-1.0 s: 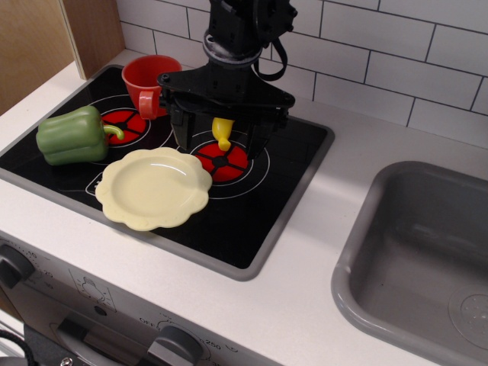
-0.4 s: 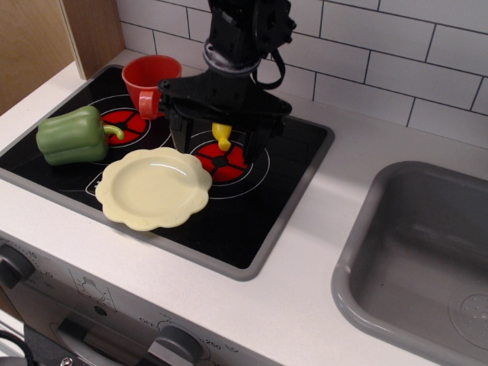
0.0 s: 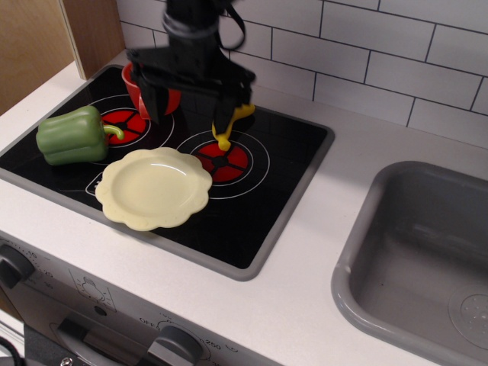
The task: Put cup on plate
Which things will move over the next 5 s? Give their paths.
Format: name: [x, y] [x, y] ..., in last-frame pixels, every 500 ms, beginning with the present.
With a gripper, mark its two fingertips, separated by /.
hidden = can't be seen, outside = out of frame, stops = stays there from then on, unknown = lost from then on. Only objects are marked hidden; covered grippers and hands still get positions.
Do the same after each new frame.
red cup: [152, 86] [152, 86] [152, 86] [152, 86] [152, 85] [154, 84] [156, 83] [157, 92] [152, 138] [153, 164] [150, 171]
black robot gripper: [156, 124]/[220, 133] [119, 85]/[180, 94] [111, 86]/[169, 93] [112, 97]/[168, 103] [122, 109]/[172, 114] [128, 115]/[168, 119] [129, 116]/[160, 119] [127, 128]/[149, 131] [108, 178]/[130, 185] [107, 199]/[135, 207] [90, 182]/[145, 196]

